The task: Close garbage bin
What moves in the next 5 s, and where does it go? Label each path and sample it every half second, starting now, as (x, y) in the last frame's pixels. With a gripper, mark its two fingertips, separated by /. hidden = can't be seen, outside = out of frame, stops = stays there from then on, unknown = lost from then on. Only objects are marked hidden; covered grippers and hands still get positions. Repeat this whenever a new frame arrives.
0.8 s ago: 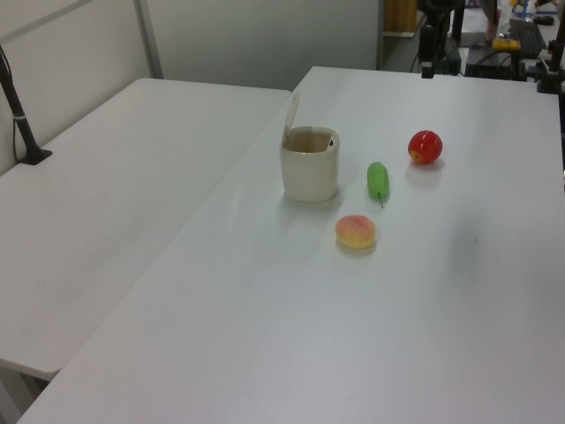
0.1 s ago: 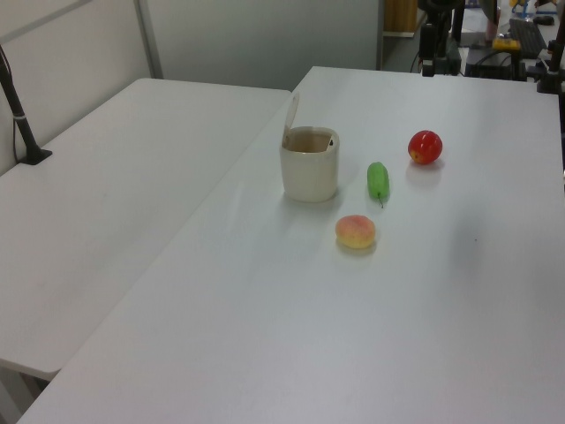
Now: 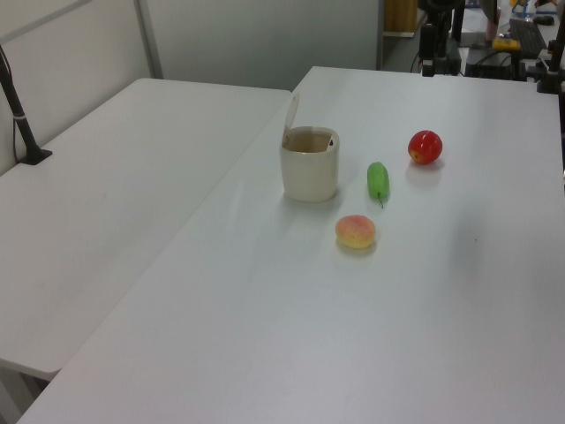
white garbage bin lid: (290, 119) (290, 119) (290, 119) (290, 119) (290, 119) (290, 119) (290, 119) (291, 120) (296, 123) (303, 131) (309, 138)
gripper: (439, 57)/(428, 75) (439, 58)/(428, 76) (434, 71)/(432, 75) (414, 72)/(414, 72) (349, 69)/(348, 70) (305, 68)/(305, 68) (285, 83)/(285, 83) (286, 91)/(286, 91) (305, 97)/(305, 98) (318, 115)/(318, 116) (322, 135)/(322, 136)

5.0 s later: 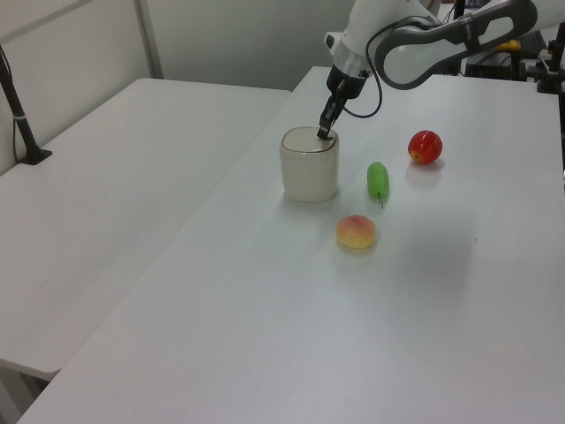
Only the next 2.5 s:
gripper: (322, 136)/(322, 136) (322, 138)/(322, 138) (322, 138)/(322, 138) (345, 120)/(345, 120) (408, 89)/(408, 89) (429, 70)/(427, 73)

